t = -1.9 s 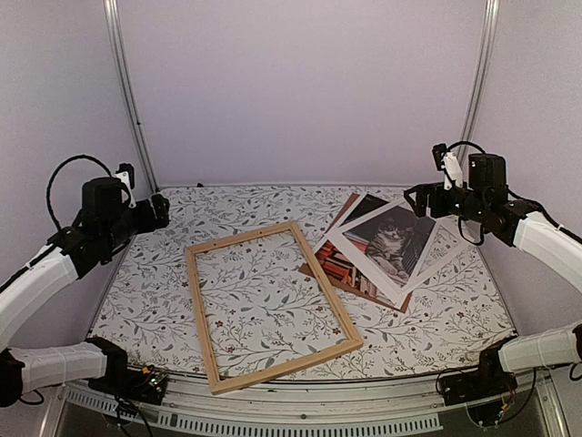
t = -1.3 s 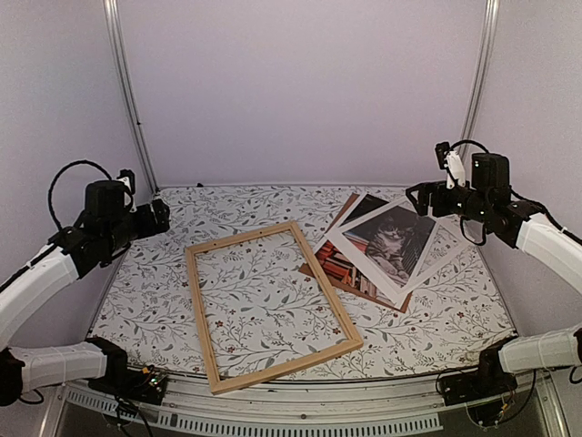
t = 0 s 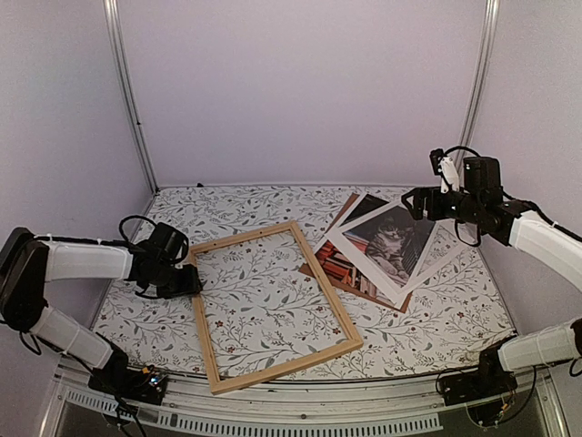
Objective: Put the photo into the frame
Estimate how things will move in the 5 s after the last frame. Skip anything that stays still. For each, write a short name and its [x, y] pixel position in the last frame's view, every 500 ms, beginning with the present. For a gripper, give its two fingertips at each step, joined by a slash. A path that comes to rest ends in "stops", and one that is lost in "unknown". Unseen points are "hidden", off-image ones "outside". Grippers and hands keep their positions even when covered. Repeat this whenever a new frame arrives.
wooden picture frame: [264, 297] [259, 289] [247, 275] [233, 265] stops
clear plastic sheet: [400, 240] [400, 240] [400, 240] [400, 240] [400, 240] [400, 240] [400, 240] [400, 240] [400, 240] [398, 242] [390, 249]
white mat border: [399, 243] [399, 243] [399, 243] [399, 243] [399, 243] [399, 243] [399, 243] [399, 243] [399, 243] [397, 245] [389, 251]
robot's left gripper: [185, 290]/[201, 287] [195, 273]/[202, 272] [189, 242]/[196, 242] [177, 236]/[187, 237] [159, 211]/[188, 211] [181, 200]/[211, 200] [190, 205]/[219, 205] [195, 206]/[225, 207] [196, 208]/[226, 208] [209, 211]/[238, 213] [246, 225]/[273, 231]
robot's right gripper: [402, 199]/[431, 196] [398, 204]/[426, 201] [394, 210]/[421, 208] [394, 229]/[423, 229] [431, 225]/[460, 235] [428, 190]/[453, 201] [423, 195]/[445, 206] [426, 195]/[446, 209] [432, 190]/[449, 207] [425, 196]/[443, 209] [406, 208]/[425, 213]

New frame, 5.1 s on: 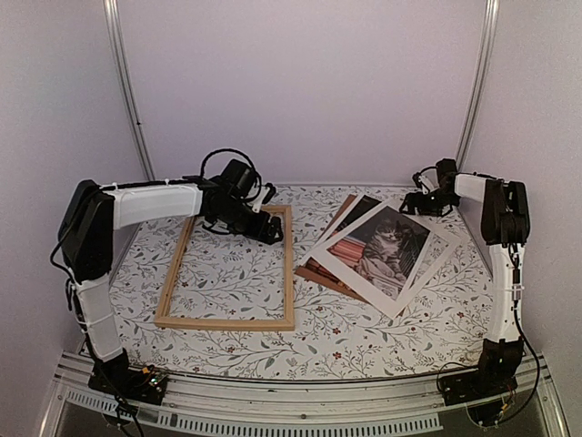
clear plastic sheet: [388, 250] [377, 264] [377, 265] [376, 265] [376, 265] [376, 265] [376, 265] [376, 265] [374, 271] [374, 276] [376, 276]
white mat border: [387, 252] [378, 266] [378, 268] [377, 268] [377, 268] [377, 268] [377, 268] [377, 268] [374, 273] [374, 279] [376, 279]
cat photo: [374, 248] [361, 262] [362, 264] [362, 264] [362, 264] [362, 264] [362, 264] [362, 264] [360, 270] [362, 274] [362, 274]
brown backing board: [368, 251] [357, 268] [357, 269] [357, 269] [357, 269] [357, 269] [357, 269] [357, 269] [356, 274] [358, 279] [358, 279]
robot's left gripper: [256, 231]/[282, 238] [279, 240]/[304, 248] [305, 246]/[328, 256] [312, 256]/[332, 266] [312, 262]/[332, 272] [311, 261]/[331, 272] [309, 258]/[330, 270] [309, 260]/[329, 271] [306, 276]/[323, 286] [310, 305]/[325, 316] [311, 298]/[327, 308]
robot's right gripper: [400, 213]/[420, 215] [390, 227]/[410, 223] [405, 232]/[431, 236] [424, 255]/[452, 266] [431, 267]/[458, 281] [427, 266]/[453, 281] [425, 269]/[451, 285] [423, 266]/[448, 282] [419, 258]/[444, 274] [408, 248]/[431, 259] [408, 251]/[432, 260]

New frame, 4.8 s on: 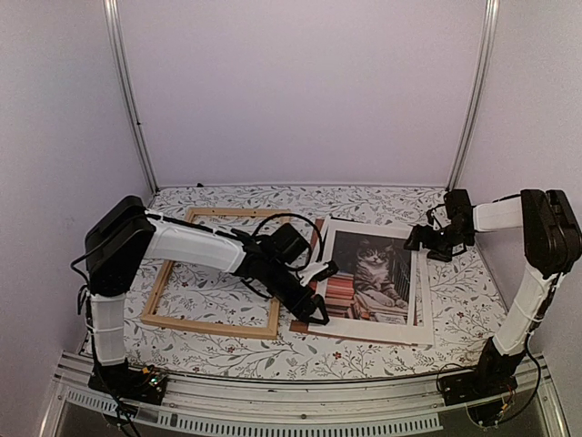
clear plastic sheet: [376, 276] [376, 276] [376, 276] [371, 276] [369, 276] [369, 276] [369, 276] [369, 276] [368, 265] [370, 246] [371, 233]
robot's left gripper: [313, 310]/[327, 321] [306, 270]/[324, 274] [311, 275]/[330, 275] [312, 276]/[331, 275] [311, 277]/[330, 274] [310, 277]/[330, 274] [310, 277]/[330, 274] [308, 276]/[327, 274] [273, 237]/[294, 233] [178, 227]/[204, 220] [159, 250]/[184, 243]
robot's right gripper: [405, 247]/[428, 256] [411, 261]/[435, 270] [411, 264]/[432, 275] [407, 262]/[424, 275] [407, 261]/[423, 275] [408, 260]/[423, 274] [407, 259]/[417, 271] [410, 265]/[411, 266] [411, 243]/[411, 243] [414, 203]/[414, 203] [412, 194]/[412, 194]

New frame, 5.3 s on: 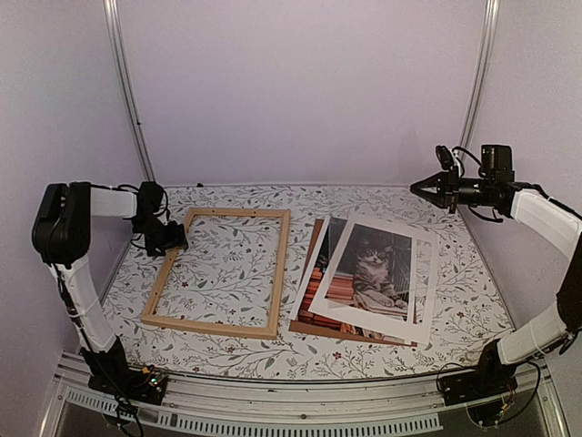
wooden picture frame: [225, 266] [238, 272] [261, 283] [271, 287] stops
clear plastic sheet: [370, 231] [371, 223] [360, 217] [309, 212] [270, 242] [269, 275] [271, 282] stops
white mat border: [379, 276] [386, 273] [401, 270] [409, 269] stops
cat photo: [362, 274] [368, 275] [384, 275] [393, 275] stops
brown backing board: [358, 279] [364, 279] [379, 281] [387, 281] stops
robot's left gripper: [165, 254]/[187, 246] [180, 263]/[202, 257] [203, 278]/[226, 274] [183, 247]/[208, 238] [136, 222]/[164, 208] [140, 225]/[168, 211] [147, 226]/[174, 213] [150, 228]/[177, 214] stops
robot's right gripper: [412, 189]/[412, 189] [410, 176]/[410, 176] [400, 169]/[400, 170] [343, 173]/[343, 173] [281, 203]/[281, 204] [301, 265]/[302, 265] [305, 267]/[305, 267] [308, 266]/[308, 266] [306, 262]/[306, 262] [307, 265]/[307, 265] [310, 264]/[310, 265]

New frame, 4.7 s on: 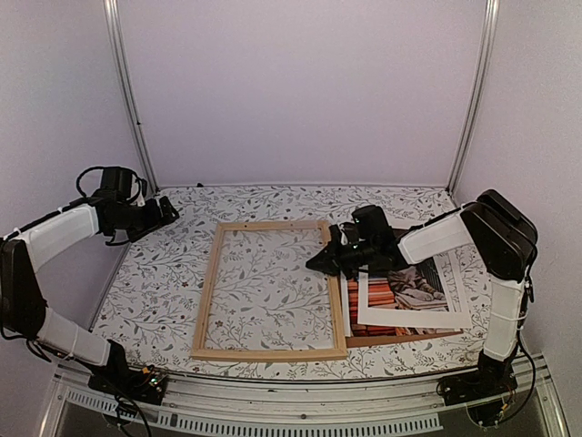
robot's left gripper: [151, 229]/[178, 215] [152, 229]/[179, 216] [154, 230]/[180, 217] [154, 230]/[181, 217] [157, 233]/[184, 220] [158, 234]/[185, 222] [159, 234]/[186, 222] [160, 235]/[187, 223] [161, 235]/[188, 223] [162, 236]/[189, 225] [202, 245]/[228, 236]

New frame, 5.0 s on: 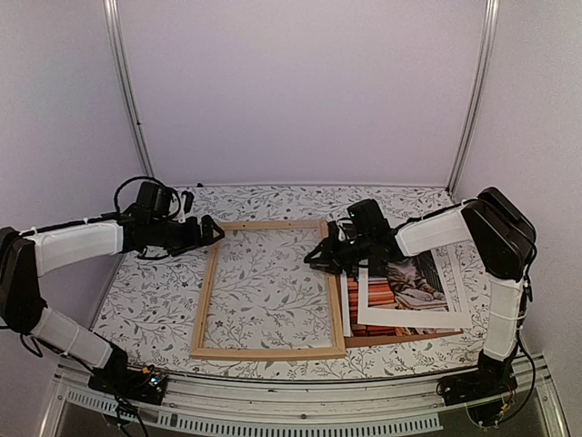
robot's left gripper: [197, 243]/[223, 234] [243, 267]/[269, 261] [249, 275]/[275, 270] [247, 277]/[274, 272] [247, 277]/[274, 272] [246, 279]/[273, 274] [245, 279]/[272, 274] [243, 269]/[271, 264] [230, 239]/[260, 237] [233, 242]/[263, 243] [268, 246]/[299, 252]
robot's right gripper: [305, 261]/[311, 266] [304, 260]/[309, 266] [304, 263]/[311, 269] [305, 264]/[312, 270] [308, 266]/[316, 272] [313, 266]/[322, 271] [319, 260]/[328, 264] [324, 252]/[338, 256] [349, 245]/[377, 249] [403, 246]/[431, 253] [421, 256]/[448, 264]

